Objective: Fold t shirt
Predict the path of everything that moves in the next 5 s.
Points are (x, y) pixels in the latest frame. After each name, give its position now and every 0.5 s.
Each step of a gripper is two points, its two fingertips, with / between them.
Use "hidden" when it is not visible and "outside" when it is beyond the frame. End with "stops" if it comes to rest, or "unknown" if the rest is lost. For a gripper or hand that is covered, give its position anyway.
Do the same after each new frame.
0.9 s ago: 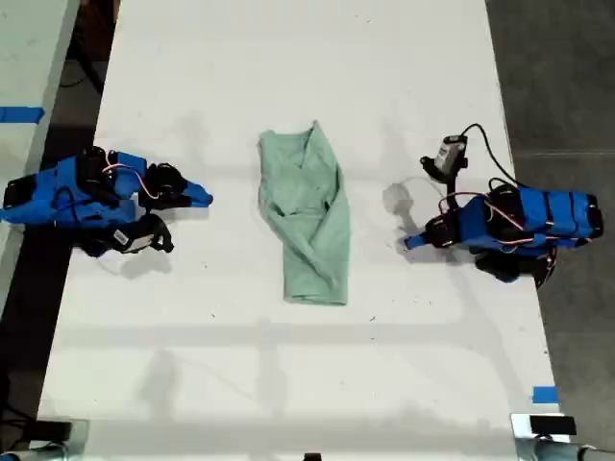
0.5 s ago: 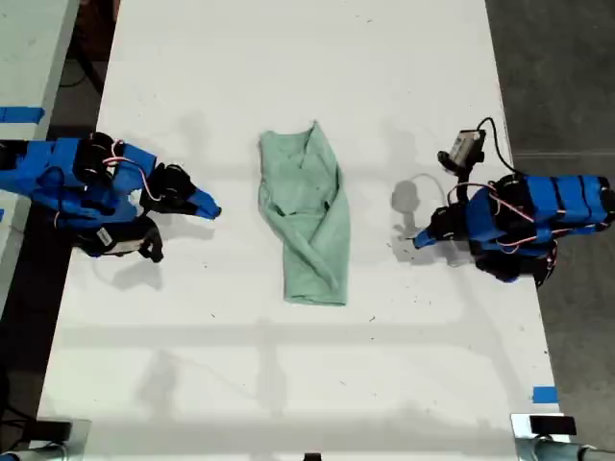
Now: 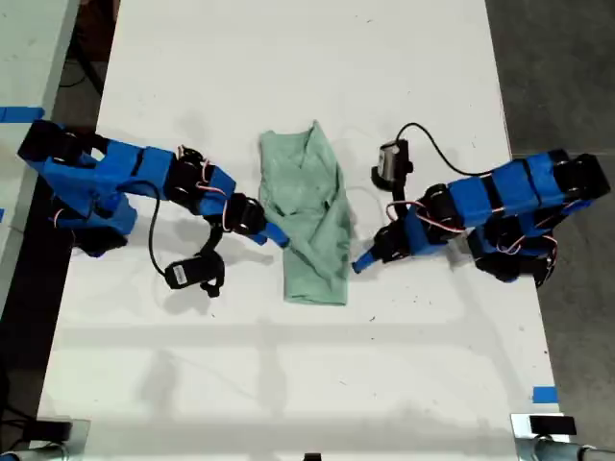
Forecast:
green t-shirt: (307, 213) (307, 213) (306, 214) (304, 217) (301, 219) (300, 219) (297, 182) (295, 170) (286, 173) (281, 175) (281, 175)
robot's left gripper: (275, 240)/(286, 241) (300, 275)/(313, 280) (302, 277)/(303, 277) (299, 279)/(299, 279) (296, 279)/(296, 279) (296, 279)/(296, 279) (299, 221)/(299, 221) (283, 129)/(284, 129) (274, 116)/(293, 116) (194, 140)/(197, 134) (207, 241)/(208, 241)
robot's right gripper: (383, 257)/(363, 261) (372, 266)/(352, 271) (357, 274)/(339, 279) (344, 280)/(343, 280) (346, 281)/(327, 288) (335, 292)/(333, 293) (311, 206)/(309, 207) (334, 139)/(332, 139) (349, 142)/(327, 150) (422, 189)/(414, 190) (423, 268)/(421, 269)

